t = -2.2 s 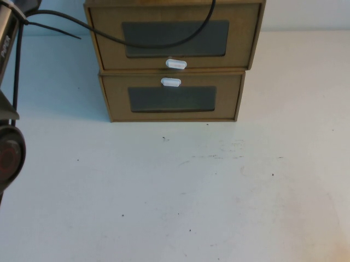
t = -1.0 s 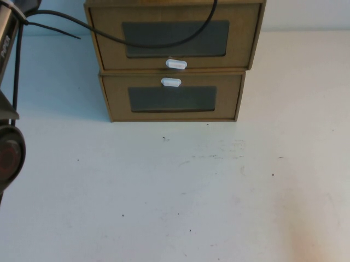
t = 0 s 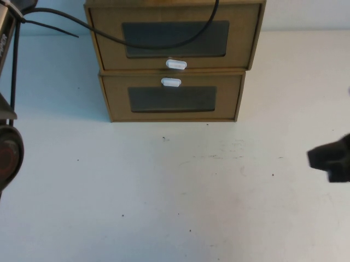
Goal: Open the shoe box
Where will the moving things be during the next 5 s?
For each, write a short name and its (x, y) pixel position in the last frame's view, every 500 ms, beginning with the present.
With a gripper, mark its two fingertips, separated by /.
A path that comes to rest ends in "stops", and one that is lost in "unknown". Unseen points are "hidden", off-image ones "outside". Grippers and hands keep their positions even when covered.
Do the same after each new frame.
brown cardboard shoe box drawer with window and white handle: (175, 35) (176, 37) (177, 38) (177, 42) stops
right gripper: outside (228, 112)/(221, 129) (194, 83)/(189, 109) (185, 71)/(181, 94) (186, 66)/(182, 87) (189, 66)/(184, 86) (179, 69)/(176, 88) (180, 67)/(176, 84) (179, 66)/(176, 80) (176, 66)/(176, 75) (177, 70)/(176, 77)

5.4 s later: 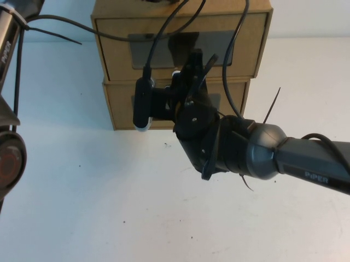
brown cardboard shoe box drawer with window and white handle: (180, 44) (182, 48) (183, 58) (186, 74) (187, 82) (188, 84) (188, 87) (187, 90) stops
right gripper: (178, 73)/(177, 78) (179, 78)/(179, 83) (180, 98)/(179, 103) (181, 131)/(181, 136) (184, 149)/(183, 154) (184, 153)/(184, 159) (187, 164)/(186, 174) (193, 180)/(189, 198) (235, 180)/(226, 206) outside outside

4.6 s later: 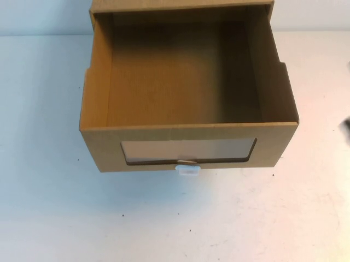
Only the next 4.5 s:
left gripper: outside outside outside outside (13, 231)/(21, 234) outside outside (0, 242)/(4, 243) stops

